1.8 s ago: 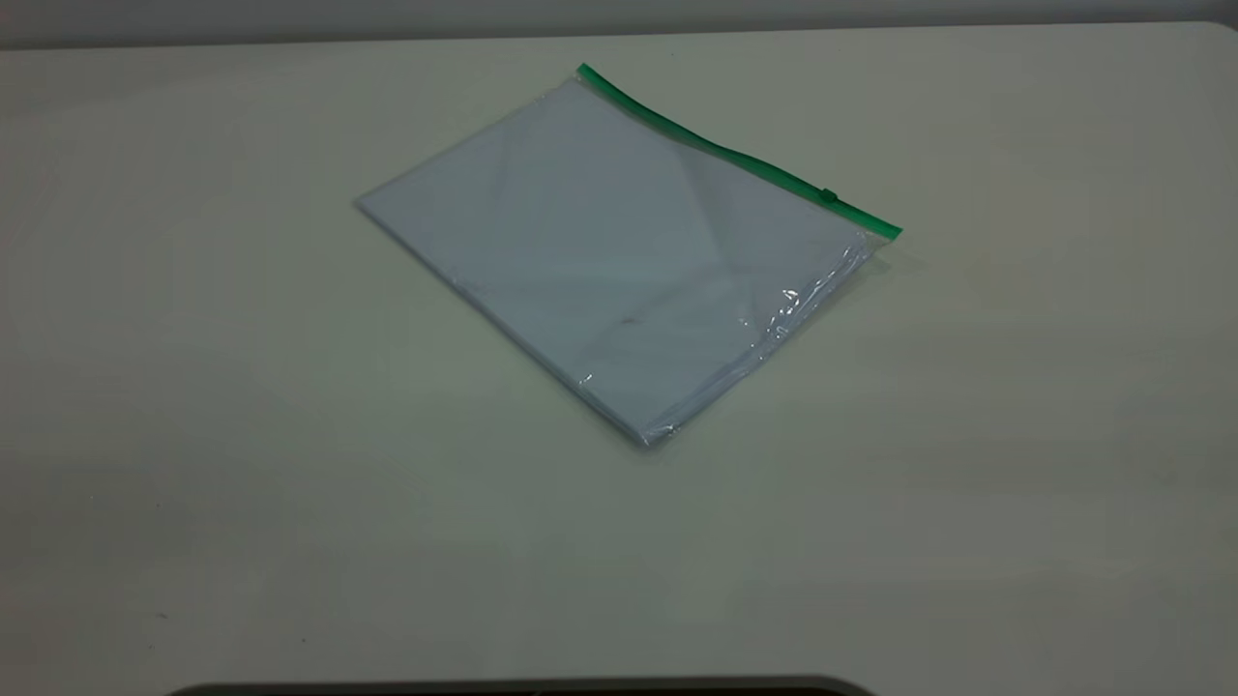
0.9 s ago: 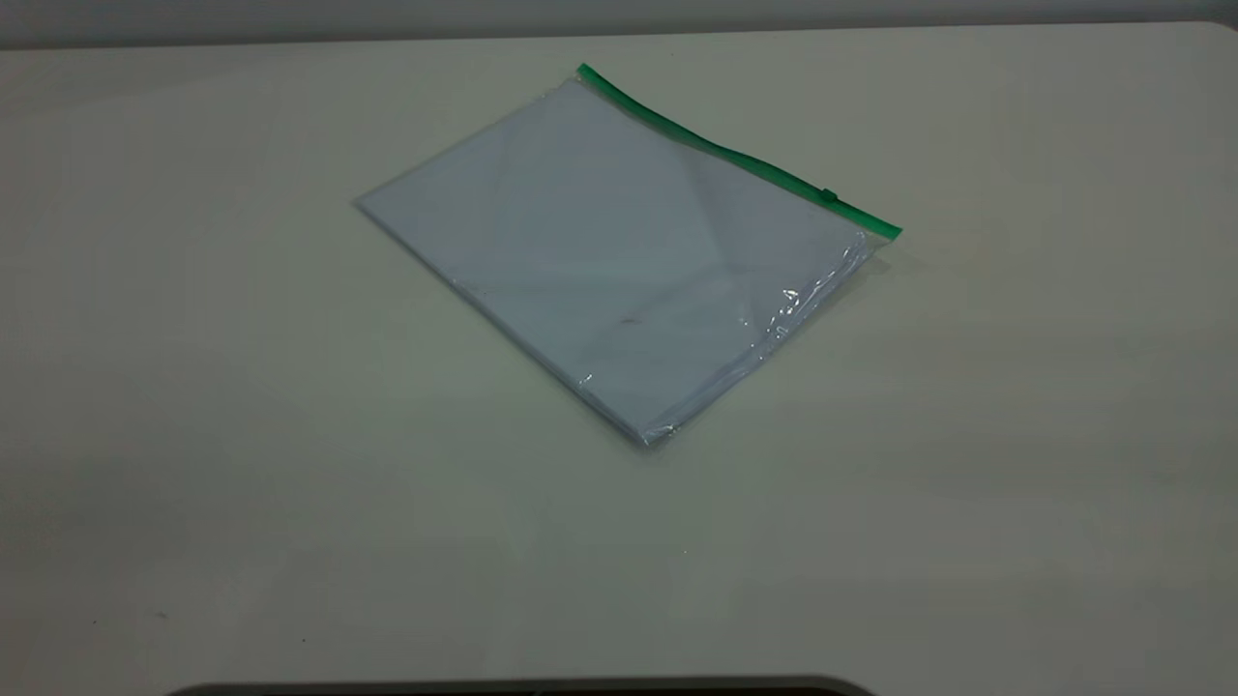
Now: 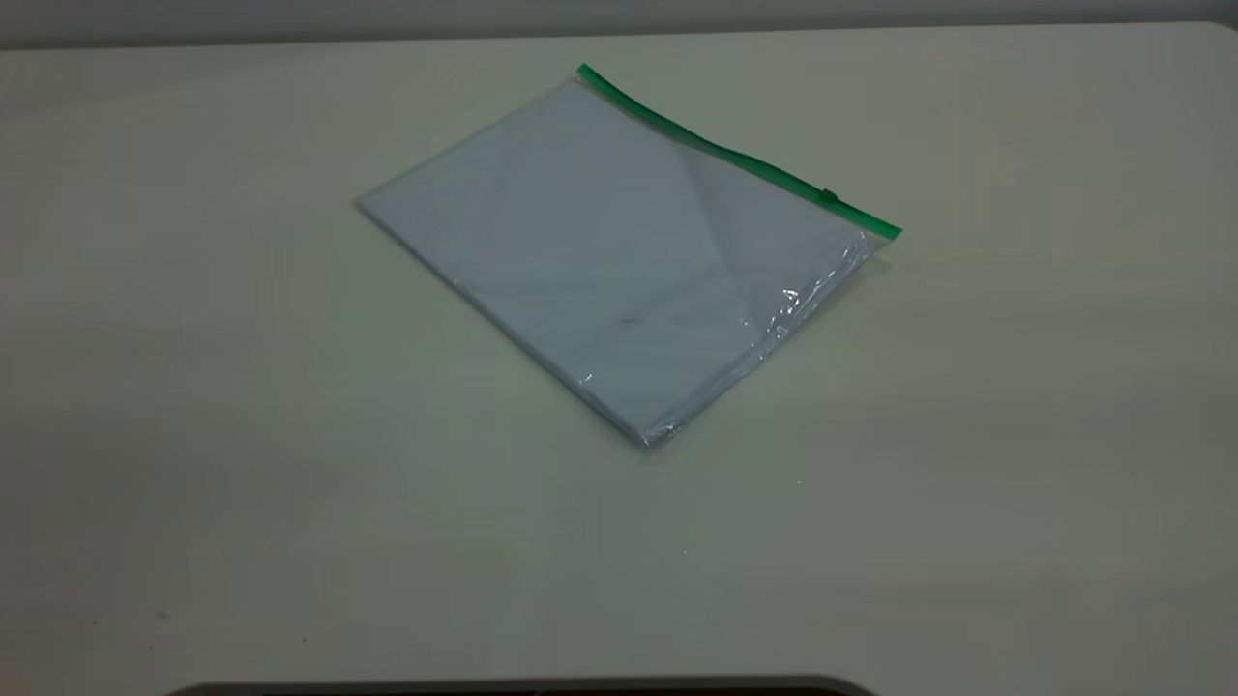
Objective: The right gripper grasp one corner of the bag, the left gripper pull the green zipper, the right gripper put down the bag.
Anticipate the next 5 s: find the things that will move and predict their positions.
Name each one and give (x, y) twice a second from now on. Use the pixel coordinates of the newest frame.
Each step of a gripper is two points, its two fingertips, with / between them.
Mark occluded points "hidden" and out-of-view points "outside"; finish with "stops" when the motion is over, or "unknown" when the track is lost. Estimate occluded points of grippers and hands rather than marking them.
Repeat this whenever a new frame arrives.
clear plastic bag with green zipper: (625, 253) (625, 253) (625, 253) (625, 253) (625, 253) (648, 271) (676, 292) (591, 272) (571, 276) (562, 284) (559, 287)
robot's left gripper: outside outside outside outside outside outside outside outside (592, 18)/(617, 26) (657, 47)/(680, 59) (670, 79)/(690, 91)
robot's right gripper: outside outside (990, 94)/(1052, 116) (898, 181)/(946, 190) (852, 238)/(889, 251) (787, 214)/(808, 223) (829, 242)/(830, 242) (714, 97)/(716, 97) (676, 112)/(678, 112) stops

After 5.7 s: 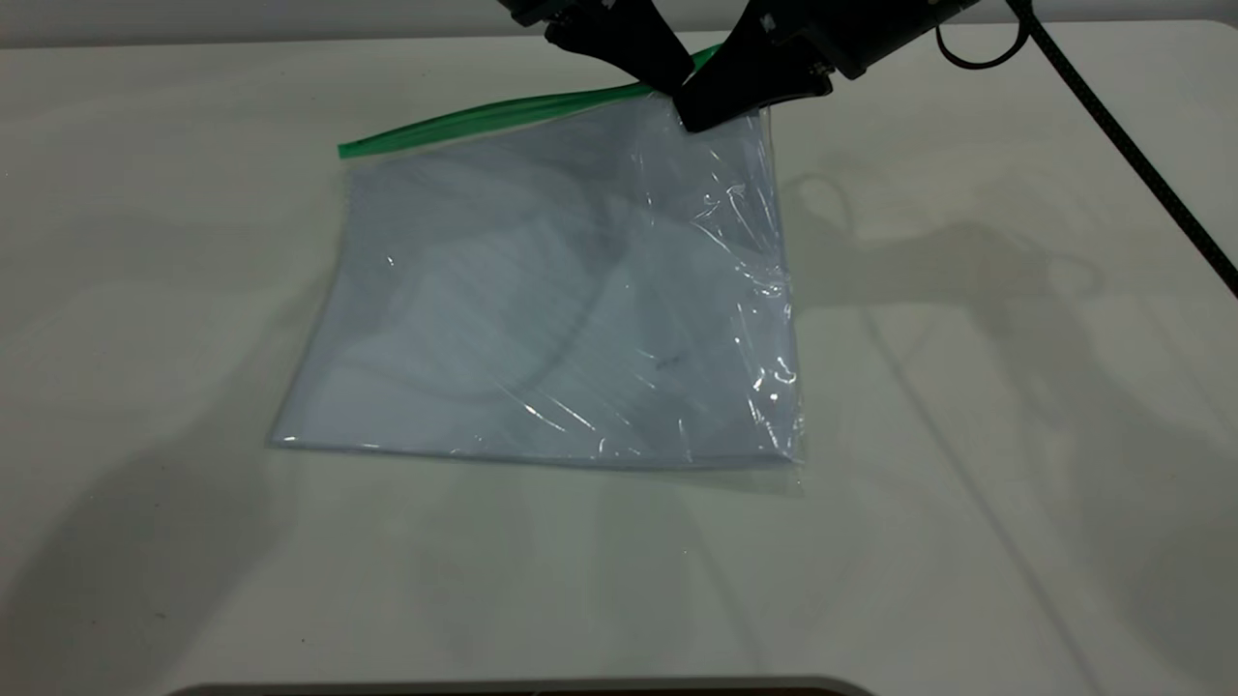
clear plastic bag with green zipper: (563, 284) (602, 262) (609, 236) (608, 226) (608, 223) (616, 221) (637, 262) (641, 286) stops
robot's left gripper: (681, 80)/(684, 82) (674, 40)/(677, 42) (599, 49)/(601, 50) (504, 74)/(507, 76) (368, 130)/(371, 132) (301, 131)/(306, 133) outside outside outside outside outside
robot's right gripper: (688, 109)/(690, 109) (713, 57)/(715, 57) (732, 27)/(734, 28) (744, 15)/(745, 16) (747, 15)/(748, 16) (744, 13)/(746, 14) (754, 102)/(769, 102) (909, 80)/(962, 77) outside outside outside

